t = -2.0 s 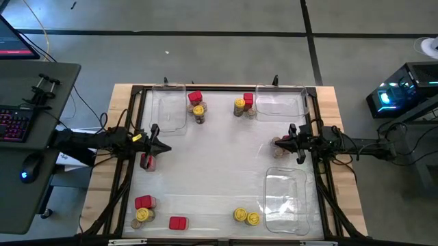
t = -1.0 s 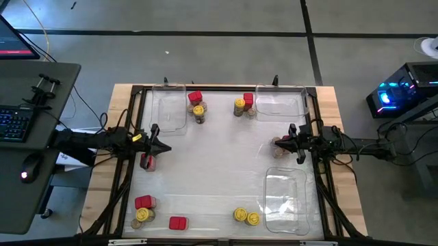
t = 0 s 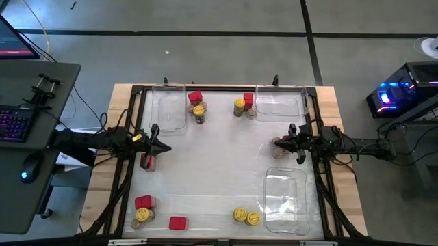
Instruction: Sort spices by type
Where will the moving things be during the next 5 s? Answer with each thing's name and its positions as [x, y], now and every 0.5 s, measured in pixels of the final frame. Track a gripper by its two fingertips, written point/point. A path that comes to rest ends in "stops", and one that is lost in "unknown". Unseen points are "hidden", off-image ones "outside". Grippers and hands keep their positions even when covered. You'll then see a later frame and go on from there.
robot's left gripper: [171, 149]/[171, 149] [171, 149]/[171, 149] [171, 149]/[171, 149] [171, 149]/[171, 149] [171, 149]/[171, 149] [172, 127]/[172, 130] [161, 122]/[169, 128] [140, 140]/[151, 143] [144, 141]/[154, 145] [143, 143]/[153, 146] [153, 145]/[163, 146]

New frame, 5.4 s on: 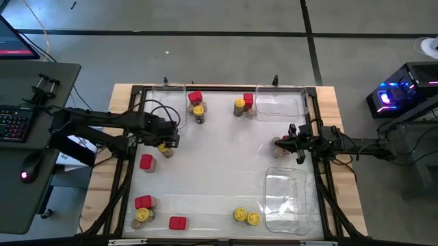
yellow-lidded spice jar: [166, 150] [165, 154] [166, 149] [174, 107] [165, 102] [170, 101] [170, 102] [171, 103] [171, 103] [170, 102] [168, 111]
robot's left gripper: [159, 144]/[169, 146] [160, 149]/[169, 151] [163, 151]/[170, 153] [168, 89]/[172, 92] [166, 83]/[167, 84] [165, 86]/[170, 88] [166, 99]/[176, 102] [165, 99]/[176, 101] [167, 105]/[177, 105] [167, 108]/[175, 109] [158, 97]/[166, 98]

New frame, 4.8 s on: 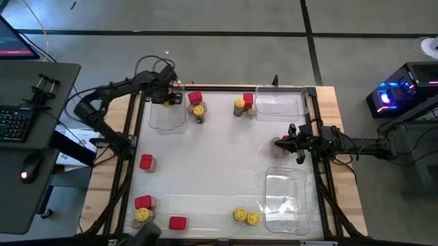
yellow-lidded spice jar: [169, 100] [168, 127] [168, 152] [173, 167] [175, 166] [178, 165] [183, 160] [187, 152] [191, 143] [191, 142] [200, 144]
robot's left gripper: [164, 103]/[171, 103] [163, 112]/[169, 114] [145, 162]/[150, 168] [162, 166]/[165, 174] [164, 165]/[166, 173] [167, 166]/[170, 173] [179, 151]/[181, 158] [184, 145]/[186, 152] [181, 143]/[183, 151] [179, 143]/[181, 151] [193, 146]/[195, 154]
robot's right gripper: [275, 143]/[275, 143] [275, 143]/[275, 143] [275, 143]/[275, 143] [275, 143]/[275, 143] [275, 143]/[274, 143] [289, 112]/[289, 112] [245, 128]/[246, 126] [217, 150]/[216, 139] [212, 146]/[211, 136] [220, 146]/[220, 144] [212, 139]/[212, 139]

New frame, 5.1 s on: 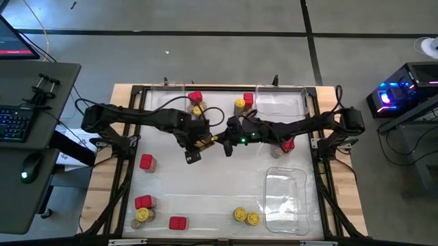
yellow-lidded spice jar: [201, 145] [203, 146] [205, 150] [198, 158] [198, 158] [198, 158] [198, 159] [198, 160] [191, 130] [174, 103] [164, 93]
robot's left gripper: [193, 146]/[196, 154] [196, 147]/[198, 154] [203, 143]/[206, 150] [205, 142]/[208, 148] [194, 141]/[196, 148] [199, 147]/[198, 160] [200, 148]/[198, 162] [200, 150]/[199, 163] [197, 138]/[198, 146] [158, 91]/[165, 96] [161, 89]/[168, 91]
robot's right gripper: [211, 138]/[211, 138] [208, 143]/[208, 143] [210, 146]/[210, 146] [209, 146]/[209, 146] [223, 132]/[223, 132] [239, 123]/[239, 123] stops

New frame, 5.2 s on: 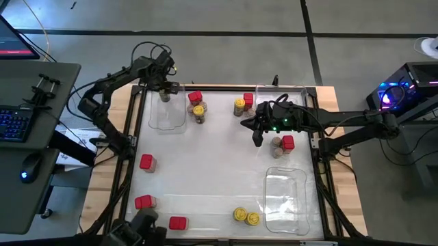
yellow-lidded spice jar: [199, 114] [199, 114] [199, 114] [199, 114] [199, 114] [199, 114] [199, 114] [198, 115] [197, 115] [187, 103] [174, 87]
robot's left gripper: [159, 91]/[167, 93] [158, 89]/[166, 89] [157, 89]/[167, 89] [153, 82]/[164, 81] [176, 77]/[185, 79] [195, 100]/[203, 107] [195, 105]/[202, 112] [195, 108]/[201, 116] [196, 110]/[201, 116] [193, 86]/[199, 92] [166, 80]/[173, 83]

